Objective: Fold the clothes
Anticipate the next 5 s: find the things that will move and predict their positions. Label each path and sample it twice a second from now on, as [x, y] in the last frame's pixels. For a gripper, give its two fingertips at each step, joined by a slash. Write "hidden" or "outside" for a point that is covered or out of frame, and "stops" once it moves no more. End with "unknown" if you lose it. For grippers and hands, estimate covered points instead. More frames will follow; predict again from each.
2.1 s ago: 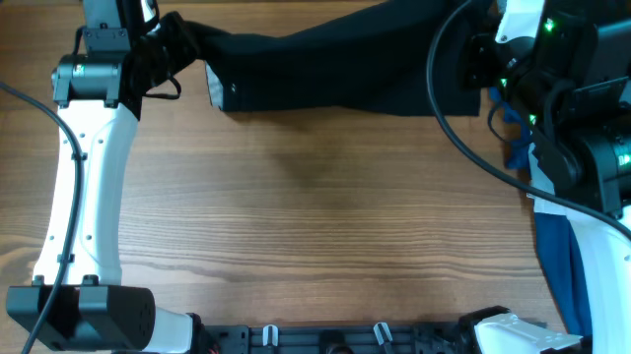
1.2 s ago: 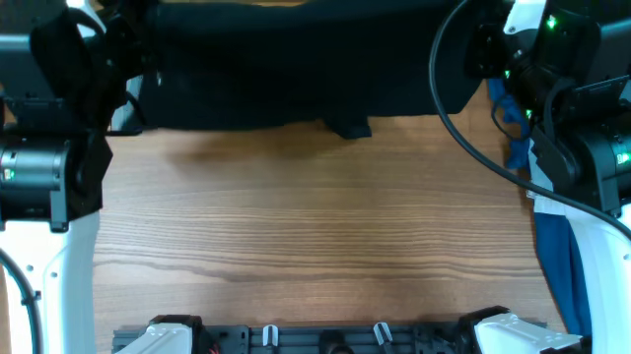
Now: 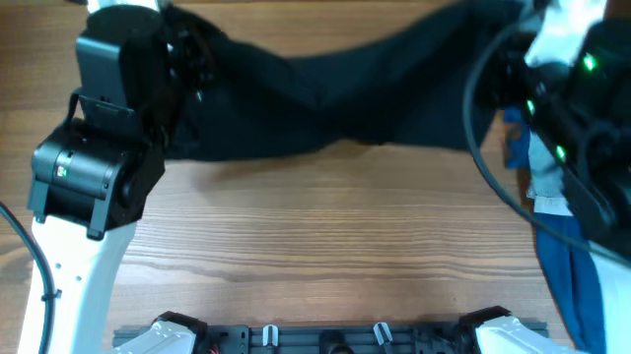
black shorts: [335, 93] [320, 71] [322, 57] [324, 43] [323, 37] [324, 35] [327, 27] [324, 33] [320, 37] [323, 71] [326, 106]
robot's left gripper: [181, 24]/[182, 24] [186, 5]/[186, 5] outside outside outside outside outside outside outside [236, 27]/[236, 27] [231, 92]/[231, 92]
robot's right gripper: [490, 22]/[491, 22] [473, 3]/[473, 3] outside outside outside outside outside outside outside outside [415, 88]/[415, 88]

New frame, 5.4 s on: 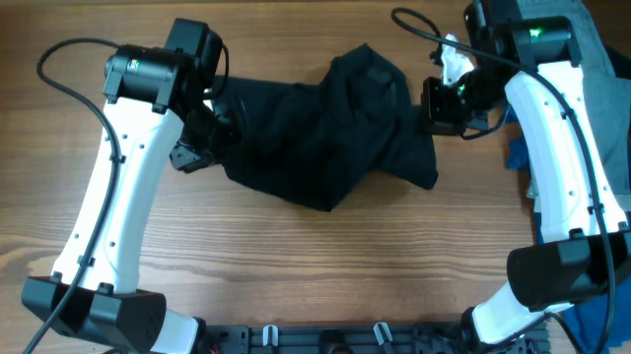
black shorts: [328, 133] [320, 156] [313, 174] stops
robot's left gripper: [224, 159]/[224, 159] [229, 167]/[229, 167] [224, 175]/[253, 163] [248, 140]/[254, 138] [214, 124]/[221, 120] [189, 109]/[197, 100] [209, 116]/[214, 109] [213, 93]/[213, 92] [207, 124]/[223, 100] [180, 115]/[194, 90] [191, 114]/[207, 88]
robot's right gripper: [417, 129]/[417, 129] [416, 157]/[416, 157] [392, 180]/[429, 187] [377, 130]/[386, 131] [406, 95]/[440, 101] [406, 84]/[447, 82] [379, 86]/[420, 76] [374, 99]/[415, 89] stops

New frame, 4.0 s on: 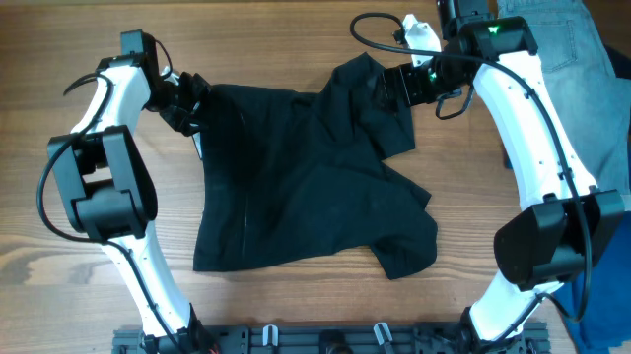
black shorts: [312, 175] [312, 175] [312, 175] [312, 175] [309, 164] [309, 164] [309, 164] [309, 164] [308, 163] [330, 159] [349, 149]
robot's left gripper: [207, 124]/[223, 100] [180, 115]/[194, 90] [191, 114]/[207, 88] [198, 123]/[212, 102] [228, 69]/[228, 69] [230, 81]/[232, 79] [224, 88]/[227, 83] [226, 88]/[229, 84] [228, 88]/[230, 84] [228, 88]/[230, 84] [229, 91]/[235, 82]
robot's right gripper: [374, 101]/[415, 91] [373, 99]/[415, 88] [371, 99]/[412, 88] [370, 99]/[410, 89] [370, 101]/[410, 91] [373, 99]/[416, 97] [383, 143]/[423, 151] [373, 112]/[408, 118] [385, 92]/[385, 92] [432, 88]/[432, 88] [432, 74]/[455, 92]

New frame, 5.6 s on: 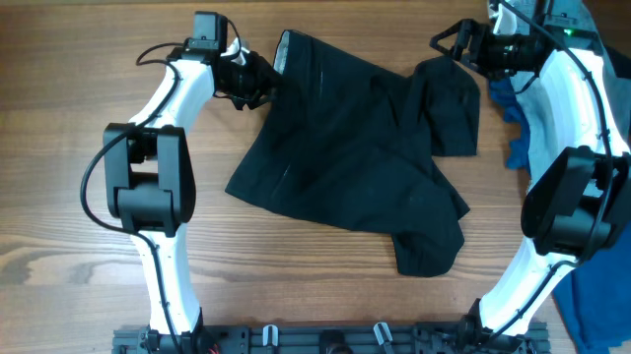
black shorts: [357, 146] [357, 146] [362, 147] [325, 131] [309, 125] [306, 124] [306, 123] [310, 122] [322, 120] [327, 119] [327, 118]
robot's left gripper: [274, 94]/[285, 82] [270, 102]/[282, 90] [294, 93]/[294, 93] [248, 81]/[249, 81] [224, 79]/[224, 79] [227, 82]/[227, 82] [227, 82]/[227, 82] [227, 82]/[227, 82] [235, 83]/[236, 82] [237, 83]/[237, 82] [213, 92]/[227, 59]
robot's right gripper: [432, 43]/[459, 58] [428, 51]/[454, 67] [419, 55]/[445, 69] [410, 63]/[437, 78] [365, 81]/[394, 88] [390, 74]/[416, 84] [364, 82]/[373, 83] [406, 83]/[406, 83] [448, 79]/[448, 79] [468, 60]/[490, 73] [473, 28]/[510, 43]

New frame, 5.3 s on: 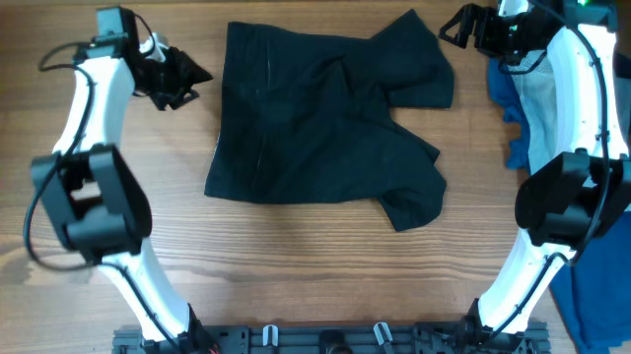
robot's left gripper: [198, 92]/[210, 78] [182, 127]/[186, 124] [184, 139]/[189, 136] [209, 162]/[217, 159] [214, 203]/[227, 200] [214, 200]/[241, 189] [215, 185]/[247, 169] [235, 170]/[236, 170] [246, 169]/[246, 169] stops
robot's right gripper: [442, 33]/[478, 46] [399, 54]/[431, 53] [363, 123]/[394, 120] [363, 200]/[396, 200] [373, 241]/[411, 241] [365, 239]/[398, 237] [372, 274]/[409, 283] [372, 273]/[409, 284] [376, 245]/[410, 262] [393, 227]/[421, 248] [414, 205]/[439, 227]

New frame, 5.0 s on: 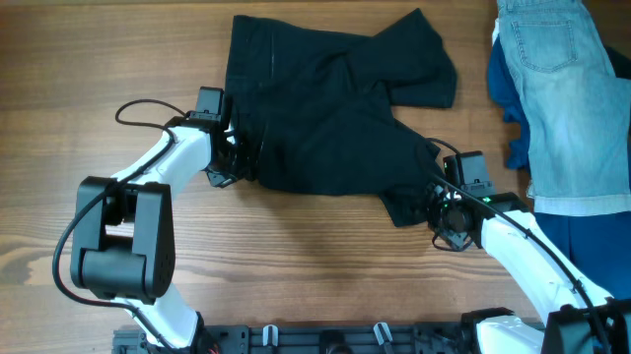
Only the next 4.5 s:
black shorts: [336, 112] [336, 111] [341, 94] [347, 78] [356, 84] [349, 97] [350, 100] [357, 96] [355, 100] [352, 104]
robot's left gripper: [248, 171]/[248, 171] [248, 172]/[249, 172] [252, 169]/[253, 168] [240, 106]/[241, 105] [223, 91]/[223, 91] [196, 73]/[196, 73] [179, 71]/[180, 71] [177, 62]/[177, 62] [180, 67]/[180, 67] [234, 35]/[234, 35]
robot's right gripper: [414, 205]/[439, 227] [396, 196]/[411, 204] [408, 202]/[408, 202] [444, 91]/[445, 91] [515, 36]/[515, 37] [562, 11]/[562, 11] [618, 9]/[619, 9] outside [625, 47]/[625, 47] [517, 31]/[517, 31]

